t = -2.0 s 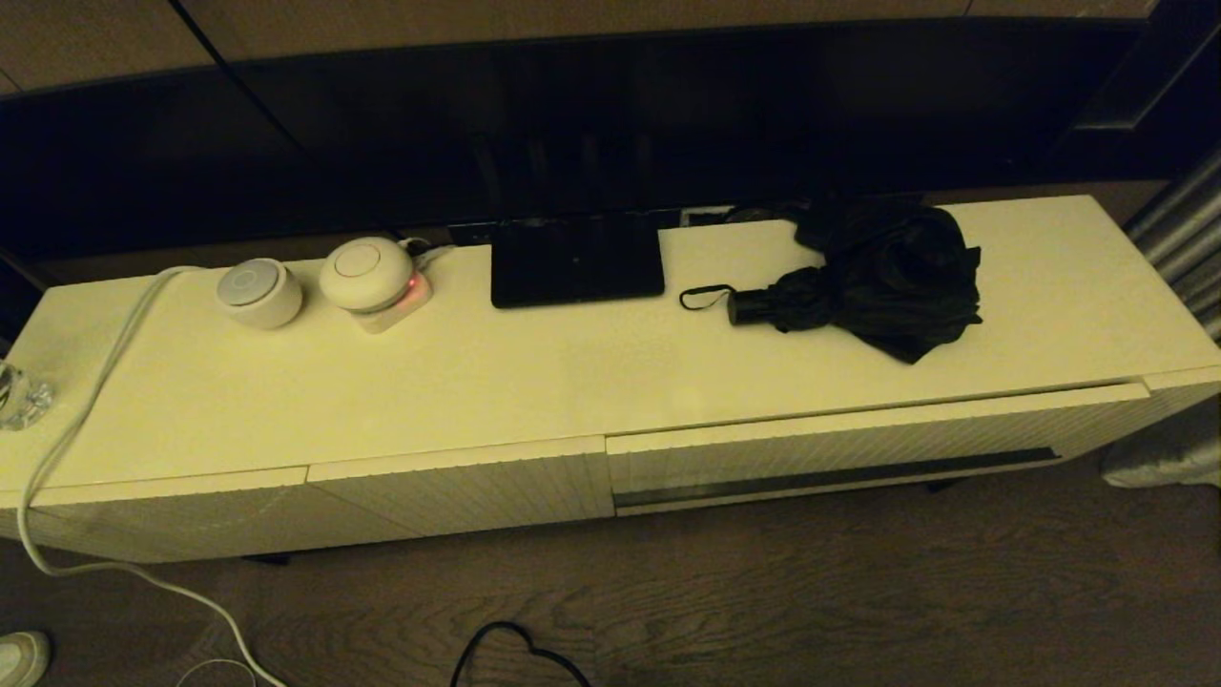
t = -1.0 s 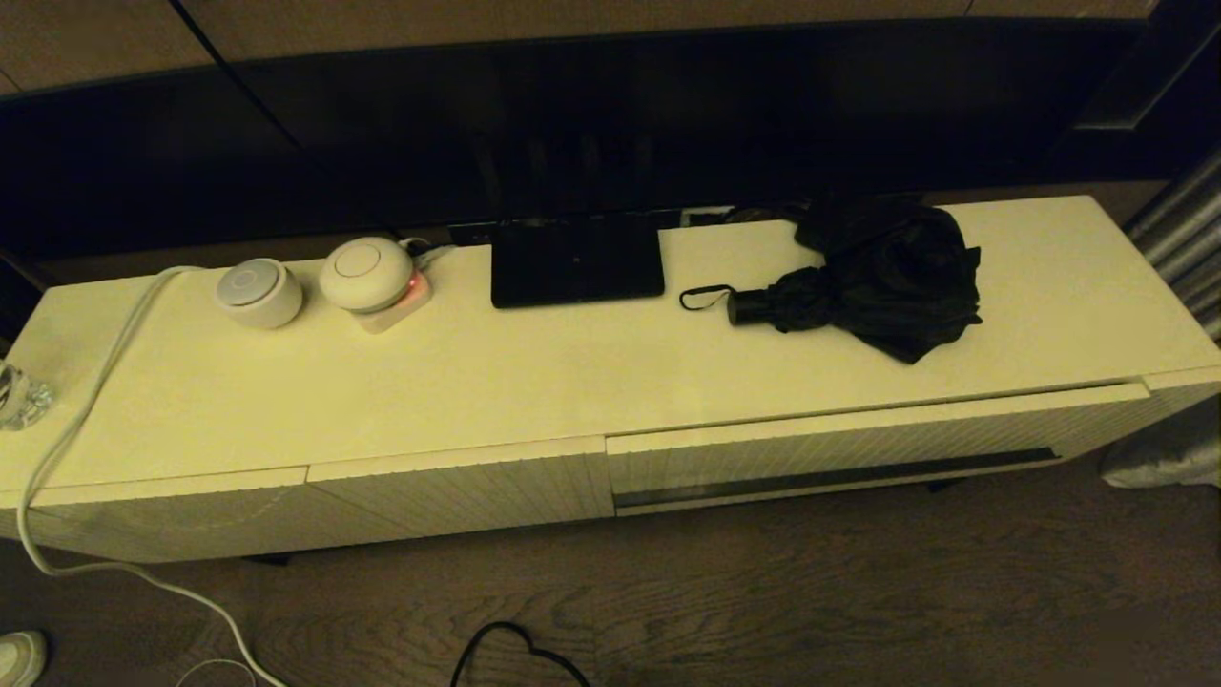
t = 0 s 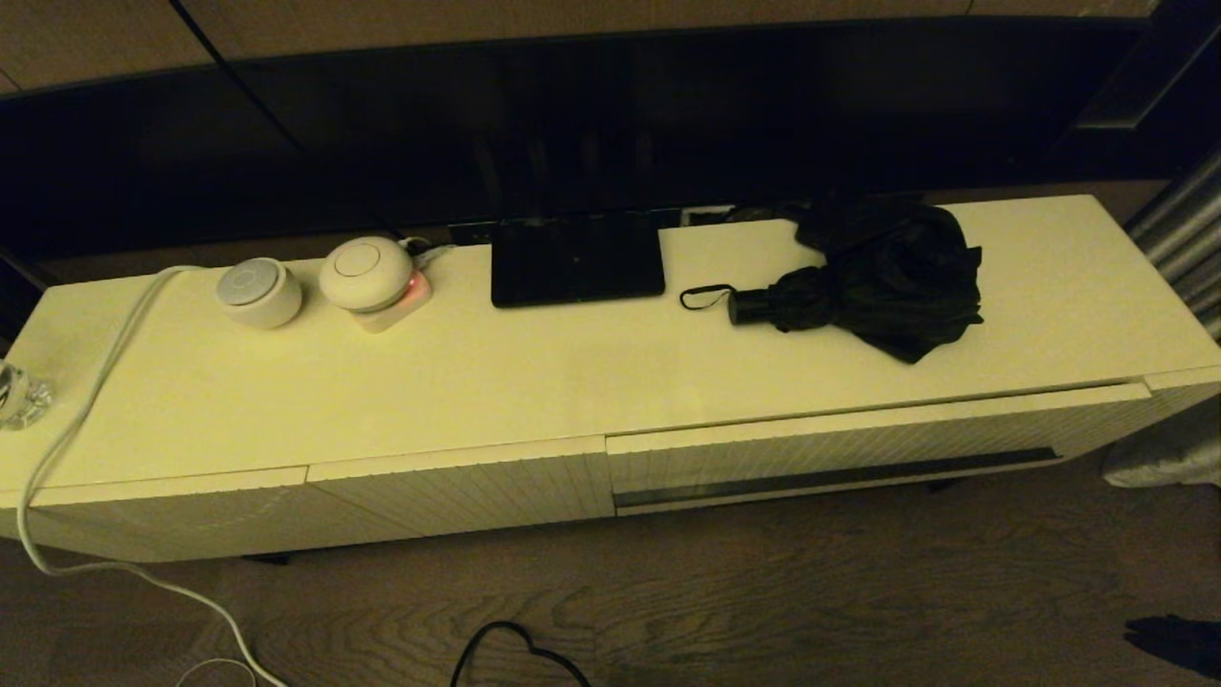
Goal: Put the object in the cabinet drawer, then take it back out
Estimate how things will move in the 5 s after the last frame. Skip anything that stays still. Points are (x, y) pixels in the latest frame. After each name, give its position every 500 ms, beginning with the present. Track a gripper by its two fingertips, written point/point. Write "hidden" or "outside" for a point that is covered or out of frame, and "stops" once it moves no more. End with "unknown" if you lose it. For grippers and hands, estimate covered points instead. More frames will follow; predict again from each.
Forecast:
robot's right gripper: (1134, 631)/(1134, 627) (1013, 618)/(1013, 615) (970, 634)/(970, 631) (930, 620)/(930, 618) (894, 588)/(893, 586) (868, 573)/(868, 570) (887, 615)/(879, 550) (881, 640)/(859, 551) (867, 618)/(843, 525) (850, 593)/(828, 502) (844, 579)/(825, 492)

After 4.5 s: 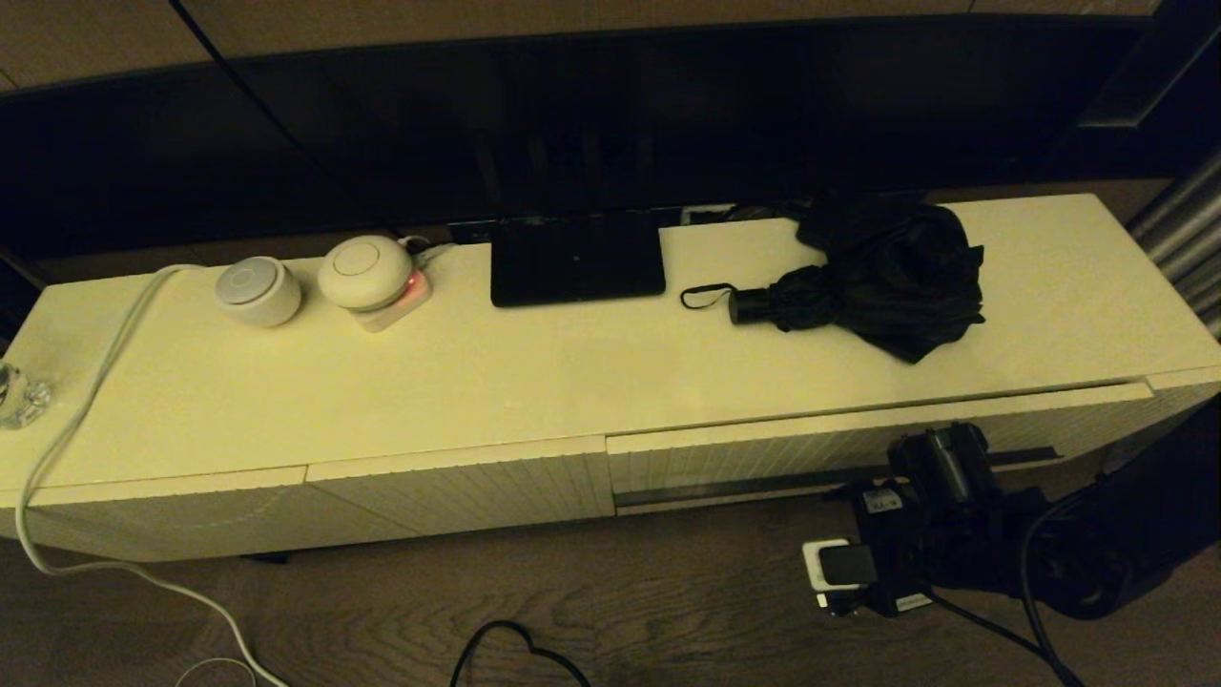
white cabinet drawer: (870, 445) (870, 445) (870, 445) (870, 445) (870, 445) (873, 452) (880, 469) stops
robot's right gripper: (849, 591)/(827, 501) (844, 579)/(825, 492) (839, 567)/(822, 482) (837, 561)/(820, 477) (837, 568)/(820, 484) (849, 590)/(829, 502) (873, 639)/(847, 544) (884, 657)/(858, 558) (892, 633)/(872, 537) (980, 646)/(975, 620) (1046, 656)/(1047, 654)

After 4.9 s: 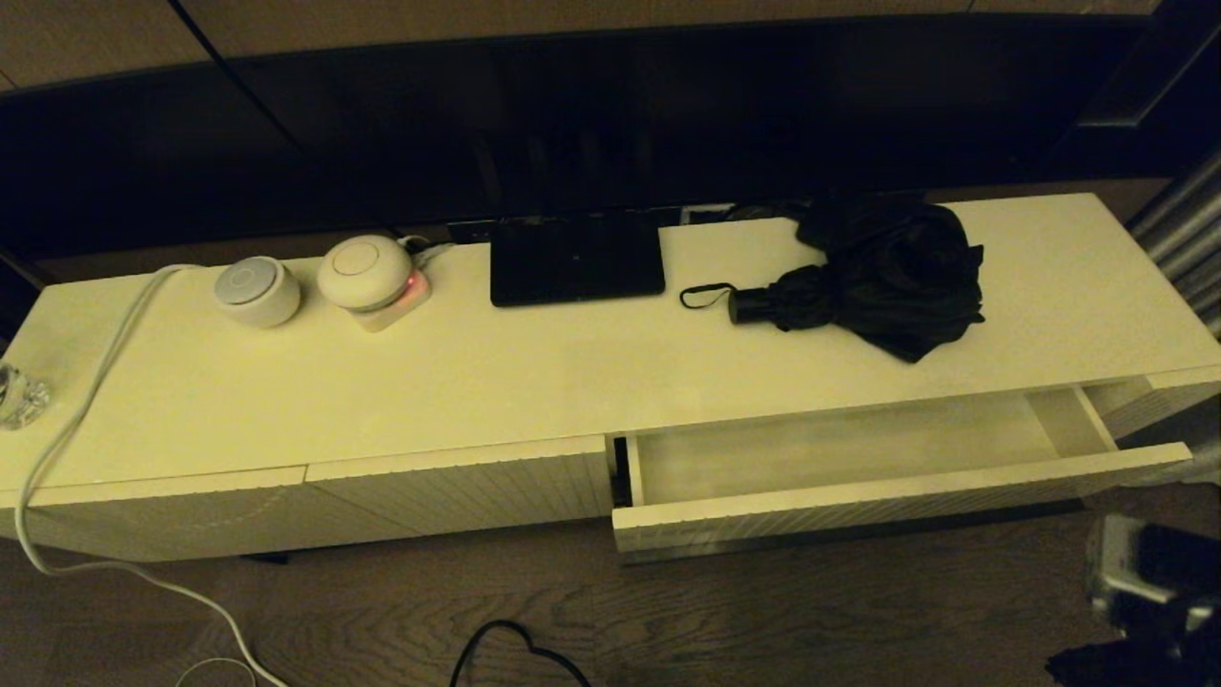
white cabinet drawer: (879, 469) (879, 469) (879, 469) (879, 469) (879, 469) (879, 469) (882, 474) (885, 485) (889, 499) (893, 516) (897, 531)
robot's right gripper: (1054, 670)/(1054, 667) (973, 584)/(975, 583) (927, 542)/(929, 542) (892, 509)/(894, 509) (886, 481)/(888, 481) (878, 476)/(880, 476) (871, 482)/(873, 482) (881, 520)/(883, 520) (893, 572)/(895, 572) (910, 634)/(912, 634) (909, 644)/(911, 643)

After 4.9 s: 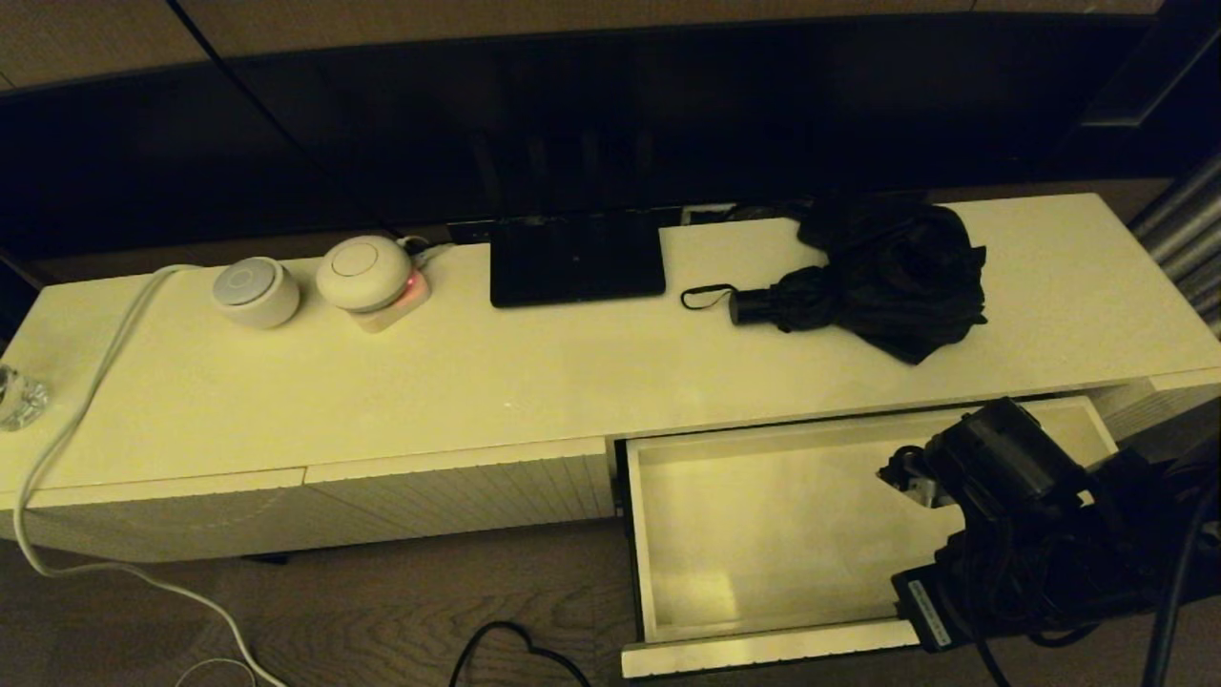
robot's right gripper: (910, 645)/(912, 644) (887, 570)/(889, 570) (975, 553)/(976, 551) (1044, 436)/(1044, 433) (978, 384)/(979, 382) (945, 362)/(945, 359) (924, 352)/(924, 349) (920, 350)/(920, 348) (910, 355)/(910, 353) (887, 344)/(887, 342) (871, 315)/(872, 313)

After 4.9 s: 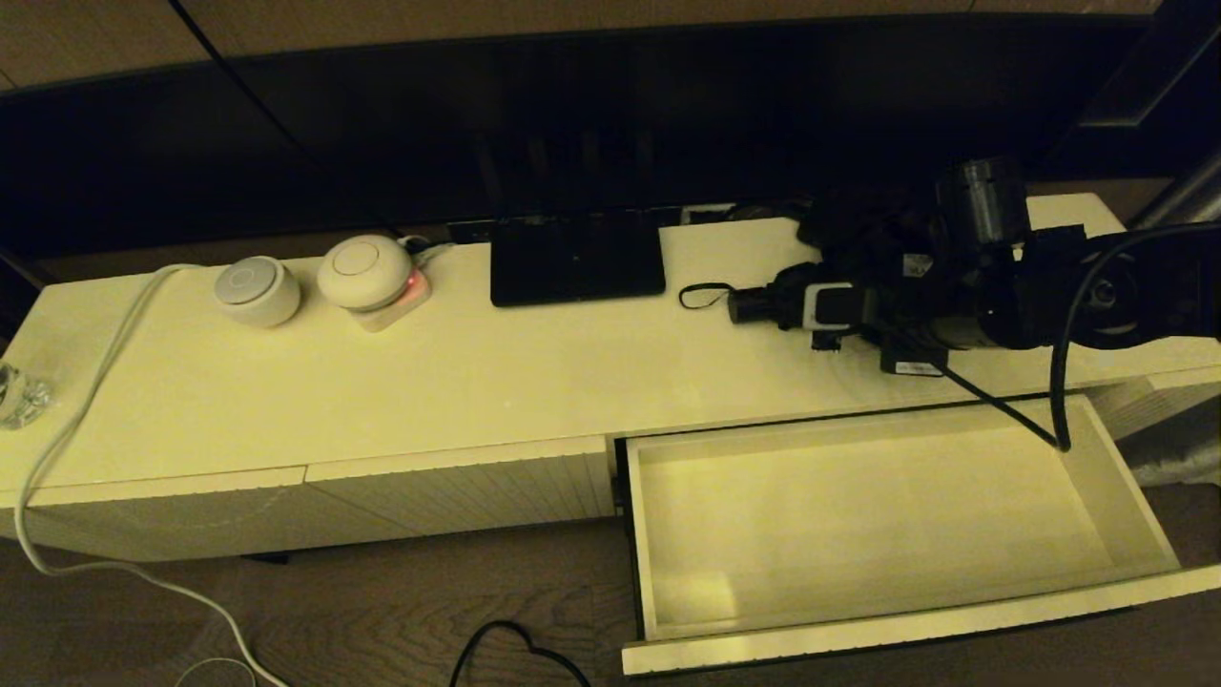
robot's right gripper: (875, 320)/(875, 318) (865, 314)/(866, 312) (856, 318)/(857, 316) (858, 325)/(858, 323) (859, 324)/(859, 323) (875, 317)/(876, 315) (903, 303)/(903, 301) (894, 330)/(895, 328) (918, 347)/(918, 345) (963, 392)/(963, 390) (957, 411)/(963, 351)

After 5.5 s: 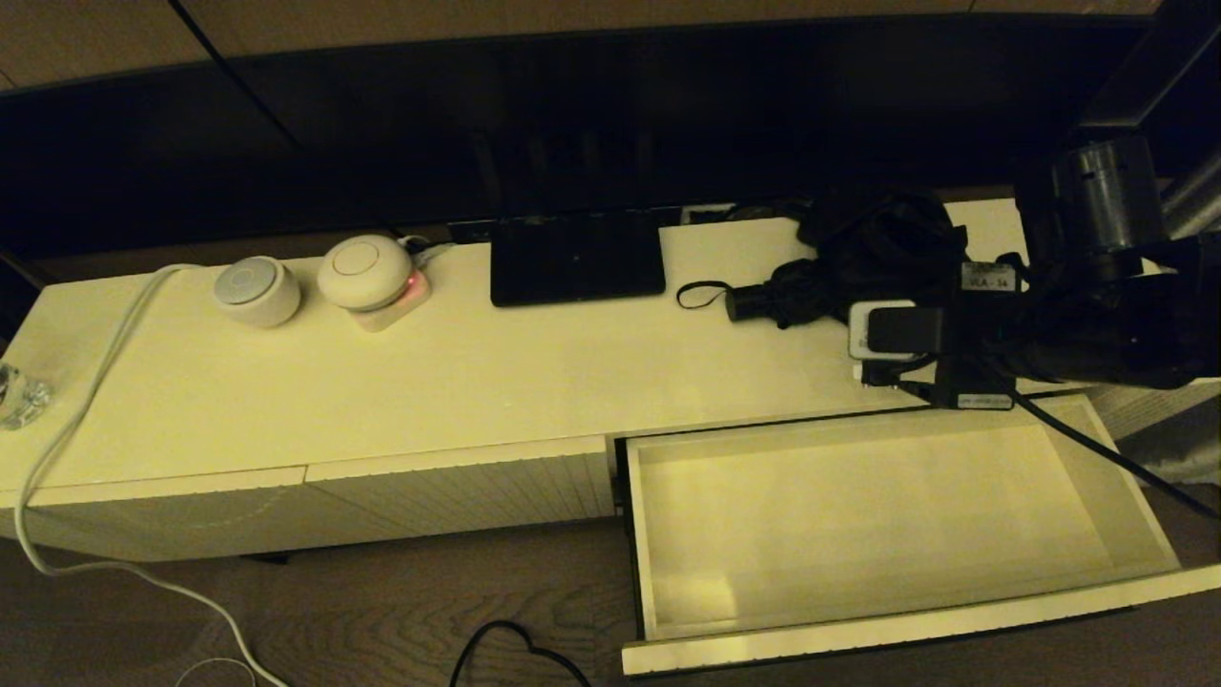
black folded umbrella: (864, 279) (864, 279) (864, 279) (863, 278) (861, 276) (860, 275) (860, 274) (868, 279) (892, 297) (928, 346) (981, 441)
robot's right gripper: (904, 382)/(911, 293) (876, 356)/(878, 263) (872, 341)/(872, 247) (860, 330)/(863, 238) (851, 322)/(857, 232) (845, 314)/(854, 224) (846, 303)/(853, 244) (846, 296)/(851, 259) (875, 311)/(880, 280) (930, 345)/(934, 312) (991, 487)/(994, 451)

